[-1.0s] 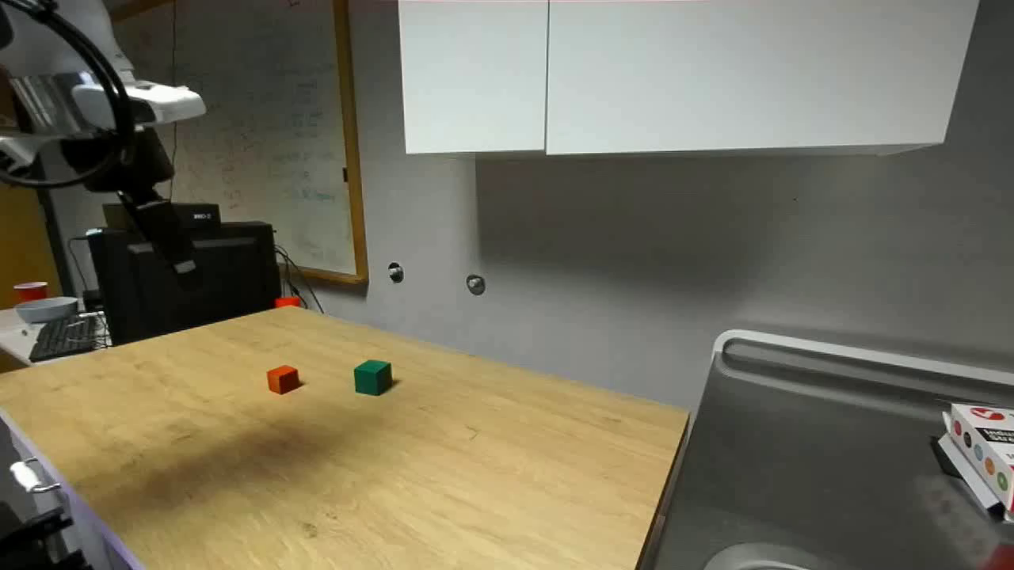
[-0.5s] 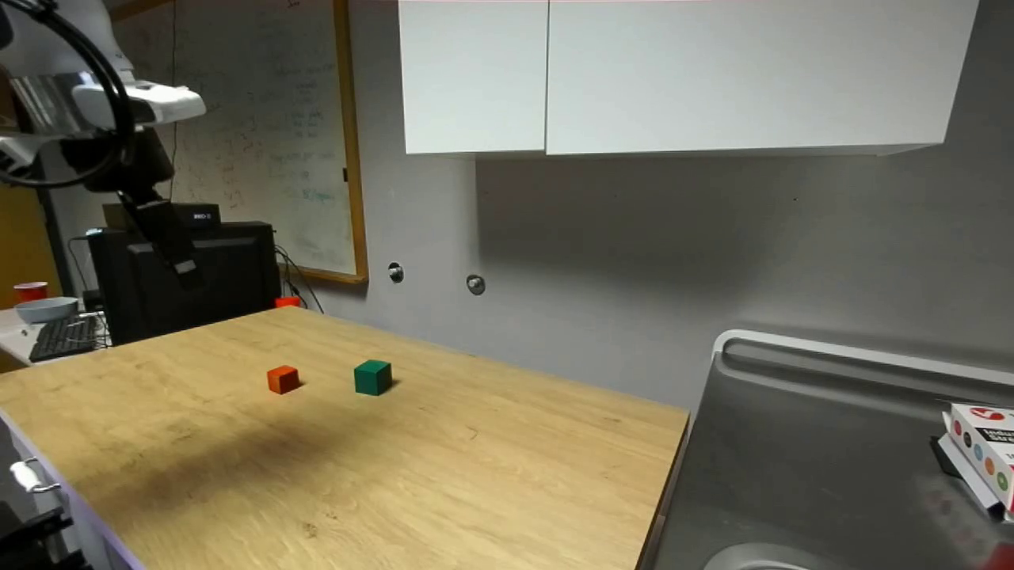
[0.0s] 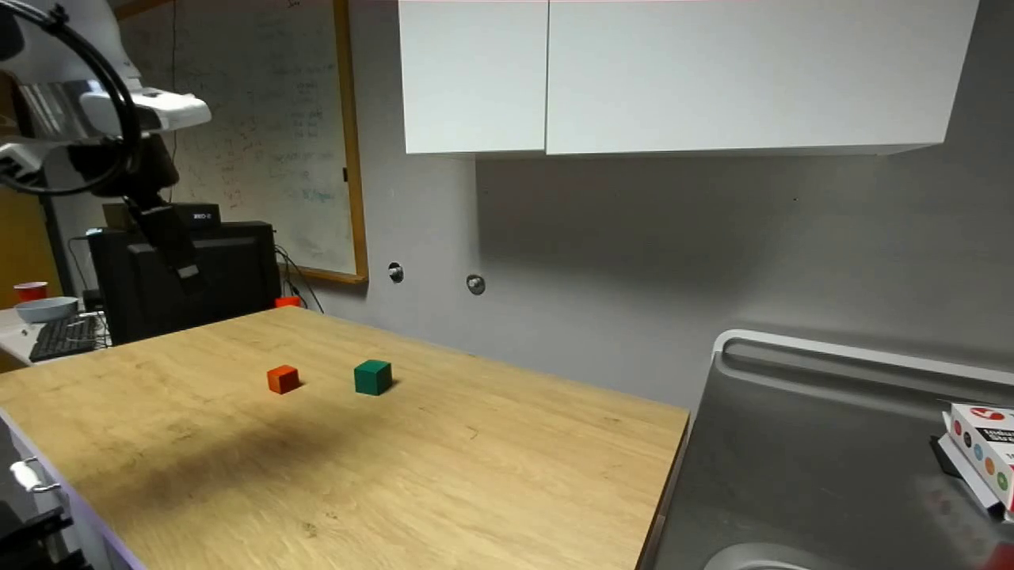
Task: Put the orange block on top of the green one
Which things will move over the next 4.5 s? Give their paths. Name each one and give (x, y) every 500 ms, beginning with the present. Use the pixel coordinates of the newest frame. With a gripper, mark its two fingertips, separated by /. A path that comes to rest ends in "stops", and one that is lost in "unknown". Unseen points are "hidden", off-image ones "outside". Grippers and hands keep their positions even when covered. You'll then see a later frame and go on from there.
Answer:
orange block: (284, 378) (284, 378) (284, 378) (284, 378) (293, 370) (315, 348) (338, 327) (366, 326) (372, 337) (372, 347)
gripper: (196, 296)/(178, 275) (229, 323)/(204, 306) (260, 345)/(231, 333) (285, 363)/(256, 352) (293, 388)/(270, 379) (303, 378)/(290, 373) (341, 337)/(328, 333) (379, 335)/(367, 330) (383, 350)/(371, 345) (381, 357)/(369, 351)

